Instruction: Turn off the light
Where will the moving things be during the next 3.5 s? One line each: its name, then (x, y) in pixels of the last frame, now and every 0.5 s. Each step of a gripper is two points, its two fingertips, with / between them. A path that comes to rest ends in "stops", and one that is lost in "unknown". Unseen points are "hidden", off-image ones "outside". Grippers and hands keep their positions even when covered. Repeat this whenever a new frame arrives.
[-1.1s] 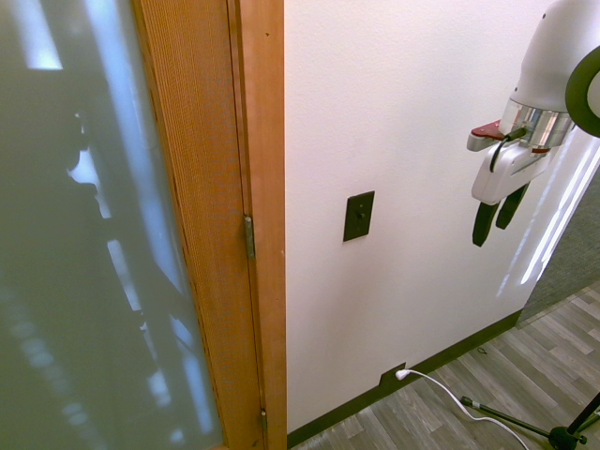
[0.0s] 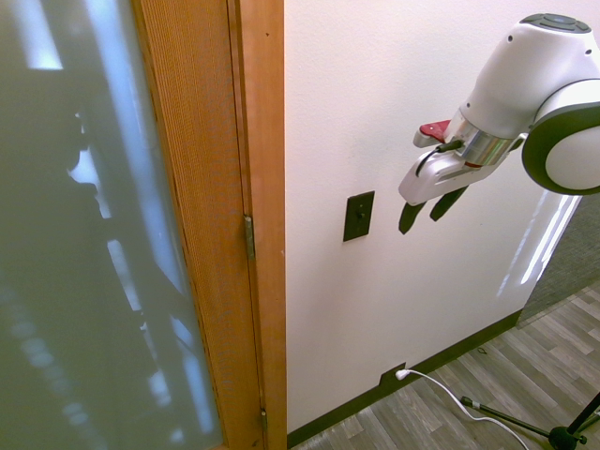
robot gripper: (403, 233)/(434, 220) (378, 230)/(410, 220) (358, 226)/(389, 218) (359, 220)/(382, 214) (360, 215)/(367, 211) (359, 219)/(362, 217) (361, 219)/(365, 218) (367, 214)/(370, 212)

